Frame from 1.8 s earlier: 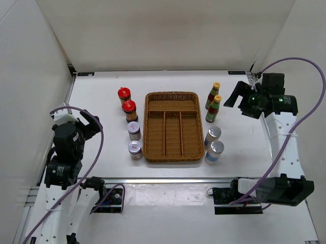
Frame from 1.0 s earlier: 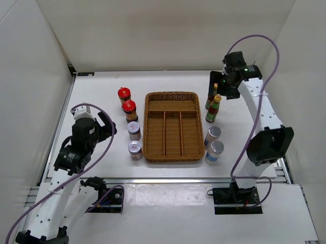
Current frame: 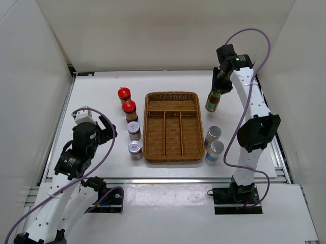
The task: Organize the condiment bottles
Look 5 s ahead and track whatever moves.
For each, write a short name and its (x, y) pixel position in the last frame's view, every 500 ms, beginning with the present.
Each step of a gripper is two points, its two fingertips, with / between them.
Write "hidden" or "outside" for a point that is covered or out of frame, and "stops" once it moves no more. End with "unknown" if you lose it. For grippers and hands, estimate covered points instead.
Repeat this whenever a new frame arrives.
yellow-capped sauce bottle: (215, 98) (192, 96) (183, 96) (185, 98) stops
yellow-capped sauce bottle: (212, 96) (212, 96) (212, 96) (212, 96) (212, 96) (212, 96) (215, 92) (210, 75) (178, 74) (162, 85) (162, 95)
robot's right gripper: (214, 93)/(221, 93) (191, 87)/(198, 87) (183, 96)/(189, 95) (180, 94)/(196, 91) (215, 73)/(234, 77) (209, 88)/(223, 90) (213, 90)/(219, 91) (212, 67)/(219, 68) (174, 62)/(181, 62) (159, 79)/(165, 77) (161, 91)/(167, 89)

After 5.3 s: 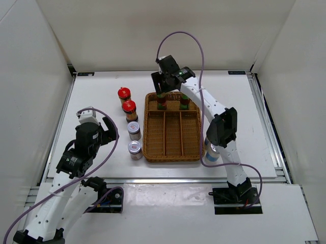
silver-lidded blue-label shaker: (212, 137) (212, 137) (212, 137) (212, 137) (212, 134) (211, 121) (193, 115) (189, 122) stops
silver-lidded blue-label shaker: (214, 151) (214, 151) (214, 151) (214, 151) (214, 151) (214, 151) (214, 151) (214, 151) (214, 151) (214, 147) (210, 135)
robot's left gripper: (98, 133)/(116, 128) (98, 133)/(115, 128) (97, 135)/(114, 129) (100, 136)/(117, 132) (100, 135)/(118, 132) (100, 136)/(117, 132) (100, 136)/(117, 132) (100, 136)/(117, 132) (100, 138)/(117, 133) stops
robot's right gripper: (157, 92)/(170, 89) (161, 79)/(179, 74) (208, 102)/(227, 106) (203, 137)/(222, 140) (206, 136)/(218, 138) (207, 115)/(219, 117) (188, 117)/(199, 118) (186, 115)/(204, 117) (208, 140)/(227, 146) (210, 147)/(223, 150) (205, 129)/(218, 132)

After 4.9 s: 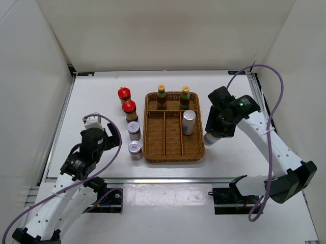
silver-lidded blue-label shaker: (214, 134) (198, 137) (193, 138) stops
small white-lidded jar: (135, 150) (135, 150) (135, 150) (135, 150) (135, 150) (135, 150) hidden hidden (173, 120) stops
robot's left gripper: (102, 138)/(119, 134) (101, 138)/(118, 134) (101, 138)/(118, 134) (109, 139)/(126, 136) (120, 141)/(136, 141) (128, 145)/(143, 148) (128, 138)/(141, 141) (150, 116)/(162, 120) (169, 114)/(181, 118) (165, 110)/(180, 115) (129, 117)/(146, 115)
robot's right gripper: (209, 132)/(222, 136) (191, 132)/(203, 133) (186, 135)/(203, 135) (191, 124)/(211, 127) (194, 129)/(214, 132) (197, 133)/(217, 136) (198, 136)/(218, 139) (205, 134)/(226, 138) (212, 122)/(233, 123) stops

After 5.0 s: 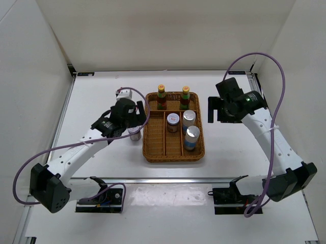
small white-lidded jar: (134, 131) (134, 131) (133, 126) hidden (173, 136) stops
red-lidded sauce jar: hidden hidden hidden (130, 111) (130, 111) (130, 111) (130, 111) (130, 112) (134, 113) (147, 112) (155, 115)
robot's left gripper: (128, 120)/(145, 117) (125, 130)/(141, 125) (125, 127)/(138, 124) (157, 117)/(170, 119) (168, 130)/(179, 134) (158, 118)/(174, 123) (122, 100)/(139, 98) (125, 108)/(137, 106) (122, 104)/(135, 103) (144, 100)/(157, 99) (148, 110)/(160, 110)

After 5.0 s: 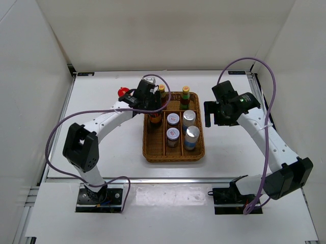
red-lidded sauce jar: (125, 99) (125, 99) (125, 99) (125, 99) (133, 97) (133, 92) (128, 88) hidden hidden (112, 86) (116, 90)
robot's left gripper: (148, 110)/(160, 110) (147, 106)/(163, 107) (111, 84)/(128, 80) (118, 96)/(133, 93) (123, 89)/(129, 89) (117, 93)/(132, 91) (127, 77)/(142, 79) (111, 74)/(125, 77) (102, 79)/(113, 81) (108, 88)/(117, 87) (112, 93)/(122, 92)
robot's right gripper: (209, 125)/(229, 124) (209, 125)/(229, 124) (209, 125)/(229, 124) (210, 125)/(230, 124) (210, 123)/(230, 122) (209, 124)/(229, 123) (211, 124)/(231, 124) (219, 129)/(240, 131) (220, 126)/(240, 128) (220, 120)/(239, 123) (219, 114)/(239, 118)

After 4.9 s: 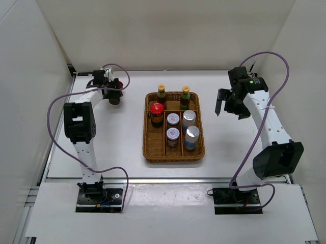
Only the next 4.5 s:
red-lidded sauce jar: (116, 93) (118, 93) (118, 116) (119, 128) (120, 130) (119, 130) (118, 130) (119, 129) (122, 123) (124, 116)
robot's left gripper: (112, 95)/(121, 94) (116, 97)/(125, 96) (115, 121)/(125, 119) (115, 132)/(125, 130) (113, 133)/(127, 129) (112, 114)/(126, 110) (112, 121)/(127, 118) (115, 123)/(126, 121) (114, 112)/(126, 109) (115, 110)/(127, 108)
robot's right gripper: (219, 115)/(239, 118) (219, 117)/(239, 121) (217, 122)/(237, 126) (216, 125)/(235, 129) stops

